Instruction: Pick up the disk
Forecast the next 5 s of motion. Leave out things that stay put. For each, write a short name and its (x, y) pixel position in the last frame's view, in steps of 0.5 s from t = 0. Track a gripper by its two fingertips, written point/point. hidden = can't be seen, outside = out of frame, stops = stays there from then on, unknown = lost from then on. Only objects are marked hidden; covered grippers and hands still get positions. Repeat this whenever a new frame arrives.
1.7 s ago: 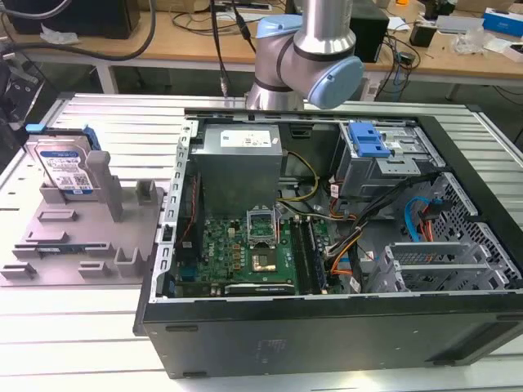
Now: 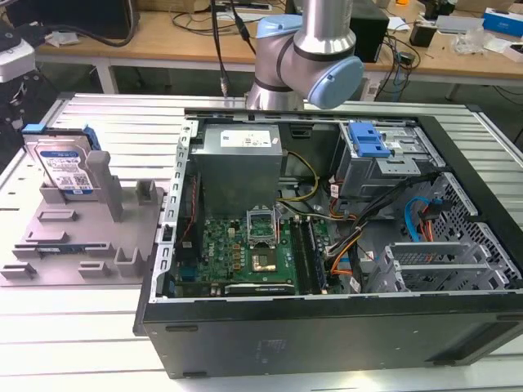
gripper: (16, 147)/(25, 135) (32, 141)/(33, 126) (36, 138)/(38, 123) (36, 138)/(38, 122) (35, 138)/(37, 122) (32, 137)/(35, 121) (30, 137)/(34, 121) stops

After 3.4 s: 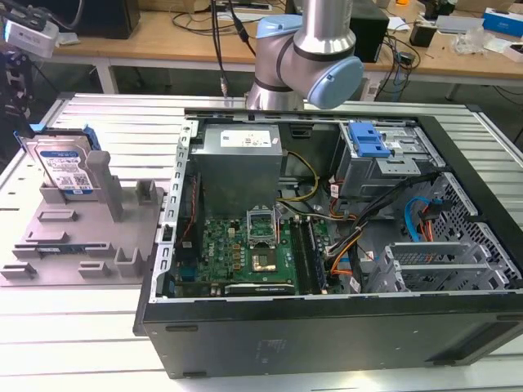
gripper: (29, 137)/(34, 121) (28, 137)/(34, 121) (28, 137)/(34, 120) (27, 137)/(34, 120) (26, 136)/(35, 120) (25, 135)/(37, 118) (24, 133)/(39, 117) (22, 131)/(40, 116) (23, 128)/(42, 113) (21, 128)/(40, 112) (20, 127)/(38, 112)

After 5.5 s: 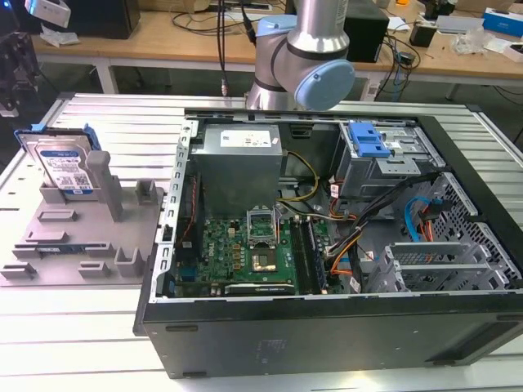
gripper: (18, 127)/(36, 112) (18, 128)/(36, 112) (20, 129)/(37, 113) (22, 131)/(39, 115) (25, 135)/(40, 118) (27, 138)/(42, 121) (30, 142)/(43, 124) (30, 144)/(44, 126) (31, 145)/(45, 127) (32, 147)/(45, 129) (33, 149)/(46, 131)

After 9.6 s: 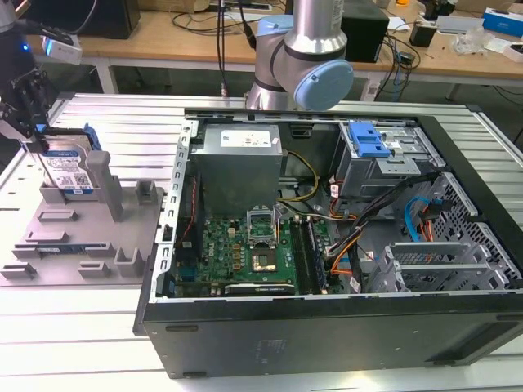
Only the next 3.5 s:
hard disk in blue caddy: (64, 163) (60, 153) (57, 144) (53, 135) (50, 125) (43, 110) (36, 91) (28, 72)
gripper: (38, 152)/(45, 139) (33, 141)/(39, 128) (27, 130)/(34, 117) (21, 119)/(28, 105) (15, 108)/(23, 94) outside outside outside

